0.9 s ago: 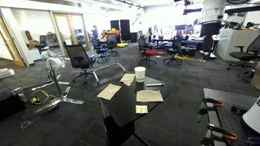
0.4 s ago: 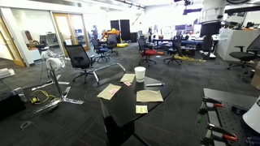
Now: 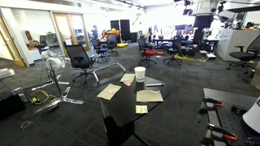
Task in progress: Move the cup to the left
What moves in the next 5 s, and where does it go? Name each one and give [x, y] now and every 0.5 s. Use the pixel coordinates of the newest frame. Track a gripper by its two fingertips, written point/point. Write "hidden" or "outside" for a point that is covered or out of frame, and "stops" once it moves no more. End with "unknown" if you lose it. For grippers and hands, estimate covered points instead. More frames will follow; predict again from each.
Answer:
gripper: [195, 50]/[193, 52] [176, 46]/[174, 49] [161, 47]/[160, 51] [151, 51]/[151, 55] [148, 55]/[148, 60] [148, 55]/[148, 60] [148, 58]/[148, 63] [146, 61]/[145, 66] [144, 63]/[143, 68] [142, 65]/[142, 70] [141, 67]/[141, 73]

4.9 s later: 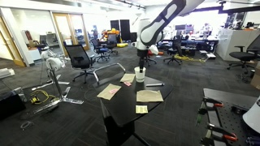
white paper cup: [140, 74] [140, 74] [140, 74] [140, 75] [140, 75] [134, 76] [128, 79] [124, 88] [121, 94] stops
gripper: [141, 67]/[141, 72] [141, 70]/[141, 75] [141, 73]/[141, 77] [141, 76]/[141, 77] [140, 76]/[140, 76] [135, 74]/[135, 75] [129, 80]/[129, 80] [125, 90]/[125, 90] [122, 98]/[122, 98] [119, 96]/[121, 101] [117, 87]/[119, 97]

